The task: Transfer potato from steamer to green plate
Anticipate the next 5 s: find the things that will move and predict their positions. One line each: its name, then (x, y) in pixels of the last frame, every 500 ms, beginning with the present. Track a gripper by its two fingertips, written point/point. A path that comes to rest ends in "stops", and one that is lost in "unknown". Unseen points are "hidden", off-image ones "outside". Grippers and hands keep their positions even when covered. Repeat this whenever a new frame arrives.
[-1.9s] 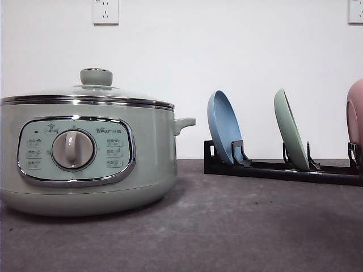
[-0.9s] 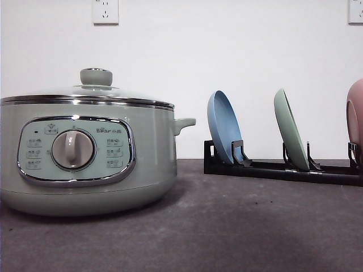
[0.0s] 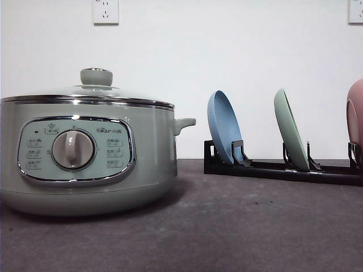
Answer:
green plate: (292, 130) (292, 130) (292, 130) (292, 130) (292, 130) (292, 130) (290, 124) (282, 90) (284, 67) (294, 77) (289, 122)
robot's left gripper: (8, 13)/outside (3, 19)/outside stops
robot's right gripper: outside outside outside (281, 20)/(305, 36) (270, 72)/(291, 83) (267, 94)/(281, 101) (271, 105)/(271, 105) (265, 65)/(266, 65) (253, 24)/(253, 24) (253, 41)/(253, 41) (261, 136)/(261, 135)

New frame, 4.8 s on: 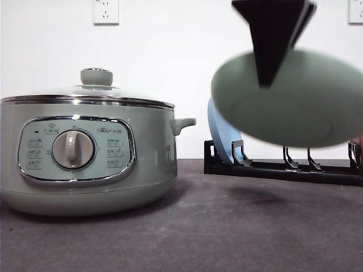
green plate: (291, 99) (287, 157) (284, 216) stops
robot's left gripper: (3, 19)/outside (3, 19)/outside (3, 19)/outside (3, 19)/outside (3, 19)/outside (3, 19)/outside (17, 16)/outside (74, 23)/(102, 3) (98, 89)/(127, 80) (107, 100)/(135, 93) (108, 105)/(135, 98)
robot's right gripper: (256, 92)/(256, 92) (254, 174)/(255, 174) (248, 243)/(257, 226) (242, 244)/(256, 223) (187, 36)/(206, 46) outside stops

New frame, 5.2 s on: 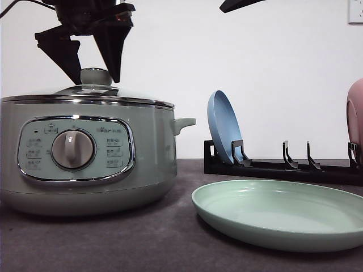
glass steamer lid with knob: (87, 92) (87, 87) (81, 78) (54, 54) (26, 30) (23, 27) stops
robot's left gripper: (112, 105)/(130, 101) (120, 102)/(120, 102) (113, 79)/(113, 79) (43, 20)/(43, 20) outside stops
robot's right gripper: outside/(212, 1) outside/(212, 1) outside/(212, 1) outside/(212, 1) outside/(211, 1) outside/(172, 3) (92, 42)/(119, 60) (74, 114)/(104, 121) (71, 144)/(102, 148) (87, 158)/(94, 159) (101, 69)/(108, 71)

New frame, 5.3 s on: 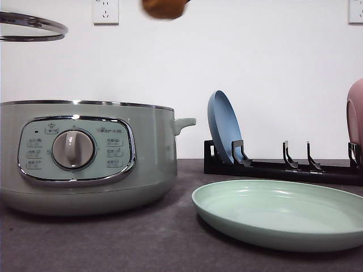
glass steamer lid with knob: (26, 24) (35, 21) (44, 18) (46, 18) (51, 16) (66, 31) (86, 74) (86, 87) (87, 88) (88, 90) (86, 92)
orange-brown potato: (163, 5) (224, 50) (283, 117) (289, 176) (286, 197) (283, 196) stops
robot's left gripper: outside (24, 18)/(24, 18) (41, 16)/(41, 16) (43, 16)/(43, 16) (47, 15)/(47, 15) (86, 32)/(86, 32) (115, 77)/(115, 77) (118, 97)/(118, 97) (123, 97)/(123, 97) (120, 100)/(120, 100) (117, 102)/(117, 102)
robot's right gripper: (146, 4)/(152, 8) (227, 17)/(233, 20) (260, 112)/(267, 116) (269, 188)/(278, 191) (253, 195)/(294, 205) (243, 92)/(278, 106) (255, 43)/(289, 58) (257, 46)/(291, 61) (259, 47)/(294, 61) stops

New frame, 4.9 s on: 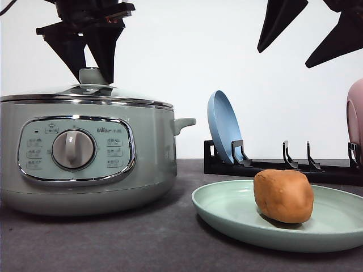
robot's left gripper: (117, 102)/(117, 102) (105, 104)/(131, 100) (100, 55)/(126, 46) outside outside outside outside outside outside outside outside
robot's right gripper: (259, 47)/(294, 61) (259, 48)/(294, 61) (250, 43)/(283, 62) (247, 45)/(278, 79) (266, 64)/(273, 71) (268, 67)/(268, 67) stops

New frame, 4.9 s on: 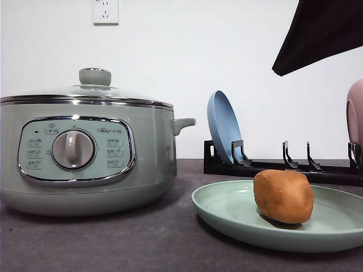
robot's right gripper: (268, 67)/(268, 67) (268, 67)/(268, 67) (268, 67)/(268, 67) (274, 55)/(274, 55) outside outside outside stops

